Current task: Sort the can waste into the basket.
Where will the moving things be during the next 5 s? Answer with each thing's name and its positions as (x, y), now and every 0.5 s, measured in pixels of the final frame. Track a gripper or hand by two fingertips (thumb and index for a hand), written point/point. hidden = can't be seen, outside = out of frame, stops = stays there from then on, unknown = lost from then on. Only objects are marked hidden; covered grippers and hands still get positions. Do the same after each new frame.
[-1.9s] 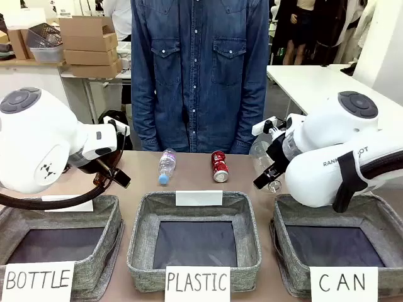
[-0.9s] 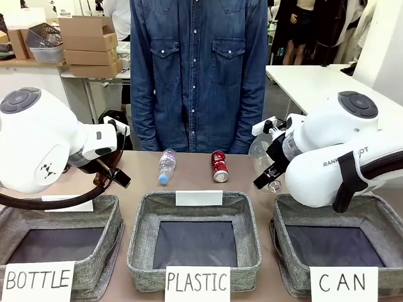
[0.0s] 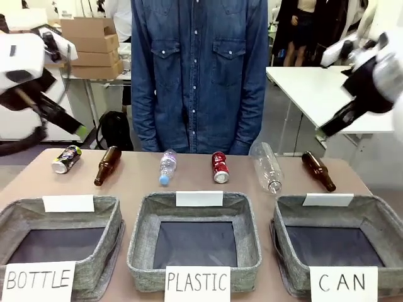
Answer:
large clear plastic bottle: (266, 166) (266, 166) (266, 166) (266, 166) (266, 166) (266, 166) (249, 148) (199, 39) (199, 115) (199, 192) (199, 238)
hand on the right: outside outside outside outside (220, 122)/(220, 126) (251, 148)/(271, 154) (236, 137)/(263, 145) (214, 43)/(194, 58) (204, 109)/(190, 126) (194, 175)/(186, 194) (193, 205)/(191, 222)
robot's left gripper: (82, 134)/(58, 115) (104, 139)/(89, 122) (41, 121)/(58, 124) outside (6, 86)/(27, 112) outside/(19, 109) stops
robot's right gripper: (342, 112)/(317, 132) (338, 119)/(314, 135) (386, 164)/(373, 151) outside outside outside (346, 127)/(338, 95) (399, 124)/(397, 90) (386, 132)/(382, 99) (383, 125)/(379, 93) (374, 127)/(368, 97)

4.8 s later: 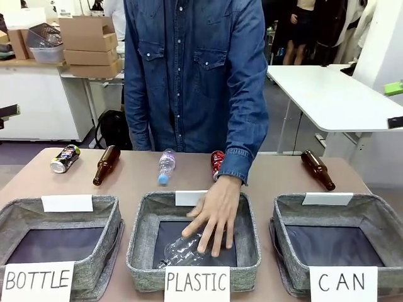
dented red can: (219, 166) (219, 166) (219, 166) (219, 166) (219, 166) (219, 166) (219, 166) (220, 164) (226, 160) (267, 155) (331, 164)
brown glass bottle: (107, 164) (107, 164) (107, 164) (107, 164) (107, 164) (107, 164) (109, 162) (148, 88) (183, 16) (138, 88) (58, 223)
hand on the left: outside outside outside outside (147, 150)/(140, 154) (130, 156)/(116, 161) (122, 158)/(101, 164) (147, 88)/(142, 89) (168, 22)/(180, 16) (126, 89)/(136, 87) (68, 203)/(65, 221)
hand on the right: (188, 215)/(184, 235) (202, 189)/(201, 203) (215, 163)/(219, 171) (220, 153)/(226, 159) outside outside outside outside outside outside (224, 155)/(229, 160)
robot's right gripper: (388, 124)/(384, 92) (379, 124)/(373, 93) (317, 133)/(298, 114) (256, 146)/(234, 135) (256, 145)/(234, 137) (236, 162)/(212, 159) (223, 172)/(205, 171) (222, 174)/(211, 174) (222, 175)/(218, 175) (257, 166)/(257, 166) (321, 189)/(321, 189)

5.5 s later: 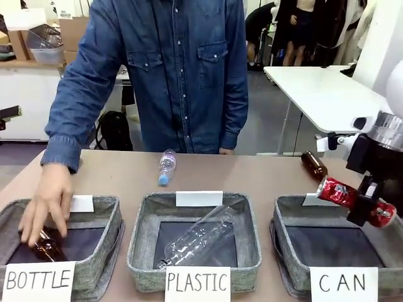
dented red can: (356, 201) (353, 210) (351, 219) (344, 232) (342, 243) (351, 249) (354, 251) stops
brown glass bottle: (317, 169) (317, 169) (317, 169) (317, 169) (317, 169) (317, 169) (275, 147) (214, 75) (189, 38) (181, 36) (152, 51)
hand on the left: (67, 218)/(64, 236) outside outside outside outside outside outside outside outside (176, 34)/(185, 49) (153, 41)/(154, 48)
hand on the right: (220, 154)/(225, 160) (218, 154)/(223, 160) (217, 154)/(222, 160) (217, 154)/(222, 160) (237, 157)/(247, 162) (286, 166)/(308, 166) (267, 143)/(286, 150) (219, 74)/(217, 82) (202, 39)/(190, 45) (201, 56)/(192, 63) (213, 128)/(206, 130)
robot's left gripper: outside/(19, 109) outside/(19, 109) outside/(19, 109) outside/(19, 109) outside/(19, 109) outside/(19, 109) outside/(19, 109) outside/(19, 109) outside/(19, 109) outside/(6, 116) outside
robot's right gripper: (350, 224)/(350, 224) (355, 223)/(353, 229) (357, 220)/(353, 230) (359, 214)/(354, 230) (346, 201)/(339, 203) (342, 166)/(343, 139) (340, 175)/(339, 154) stops

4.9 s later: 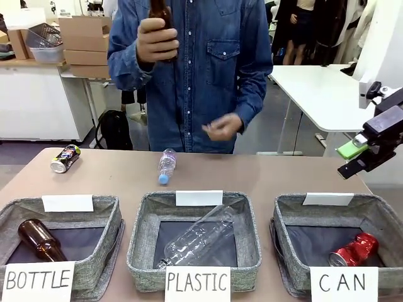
brown glass bottle: (161, 28) (114, 145) (76, 239) (69, 240) stops
small plastic bottle with blue cap: (167, 166) (167, 166) (167, 166) (167, 166) (167, 166) (167, 166) (167, 166) (167, 166) (167, 166) (172, 123) (180, 46)
hand on the left: (161, 18)/(164, 23) (121, 136)/(112, 145) (90, 217)/(71, 228) (94, 147)/(74, 152) (149, 150)/(142, 154) (148, 150)/(142, 155) (147, 150)/(142, 156) (157, 148)/(151, 155) (176, 151)/(166, 158) (175, 117)/(171, 125) (167, 39)/(177, 48)
hand on the right: (211, 125)/(203, 127) (221, 140)/(220, 144) (229, 152)/(233, 158) (227, 154)/(232, 159) (224, 154)/(229, 160) (222, 153)/(227, 160) (220, 153)/(225, 159) (221, 153)/(226, 159) (226, 154)/(231, 160) stops
robot's left gripper: outside outside outside outside outside (28, 121)/(7, 115) (30, 125)/(8, 118) (69, 146)/(52, 140) (69, 158)/(51, 154) (71, 165)/(57, 162) (67, 164)/(64, 164)

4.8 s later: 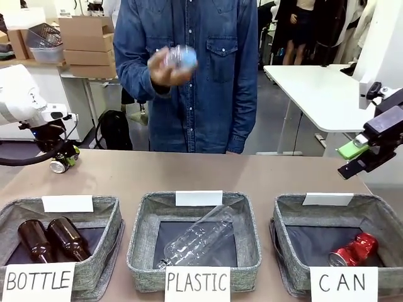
large clear plastic bottle: (200, 238) (200, 238) (202, 238) (205, 237) (208, 237) stops
small plastic bottle with blue cap: (178, 59) (182, 27) (180, 51) (173, 135) (166, 219) (165, 238) stops
black and lime can: (65, 159) (61, 157) (48, 153) (27, 155) (5, 156) (1, 158) (12, 153) (140, 128) (287, 147) (333, 196) (334, 218)
hand on the left: (167, 49)/(176, 64) (168, 23)/(178, 24) (169, 49)/(177, 48) (173, 128)/(177, 141) (177, 208)/(176, 233) (181, 234)/(173, 252) (178, 164)/(174, 175) (164, 137)/(162, 147) (151, 149)/(146, 156) (147, 151)/(142, 157) (157, 152)/(152, 158)
hand on the right: (227, 154)/(232, 160) (227, 154)/(232, 160) (228, 154)/(233, 160) (230, 153)/(235, 159) (232, 153)/(237, 159) (232, 152)/(237, 158) (229, 153)/(234, 159) (221, 154)/(226, 160) (215, 154)/(220, 160) (218, 153)/(223, 159) (227, 154)/(232, 160)
robot's left gripper: (67, 165)/(65, 164) (68, 164)/(61, 163) (56, 150)/(49, 149) outside outside/(3, 165) outside/(7, 168) (5, 178)/(13, 165) (142, 138)/(148, 124) (293, 148)/(295, 137) (336, 220)/(336, 210) (341, 222)/(341, 197)
robot's right gripper: (342, 175)/(341, 154) (342, 175)/(341, 154) (342, 175)/(341, 154) (342, 174)/(341, 153) (342, 174)/(341, 153) (342, 174)/(341, 153) (343, 173)/(343, 152) outside outside outside outside

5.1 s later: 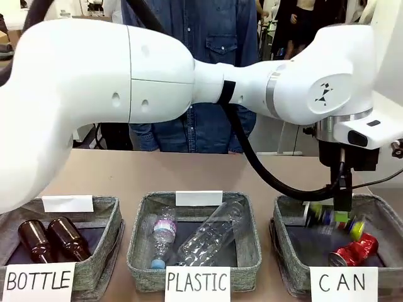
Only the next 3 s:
black and lime can: (334, 221) (327, 224) (321, 227) (315, 230) stops
robot's left gripper: (343, 222)/(343, 200) (346, 219)/(345, 194) (327, 214)/(325, 193) (232, 173)/(218, 166) (125, 141)/(116, 166) (85, 124)/(89, 161) (99, 126)/(99, 160)
robot's right gripper: outside outside outside (397, 167)/(397, 133) (298, 150)/(290, 116) (274, 147)/(264, 110) (276, 150)/(266, 114)

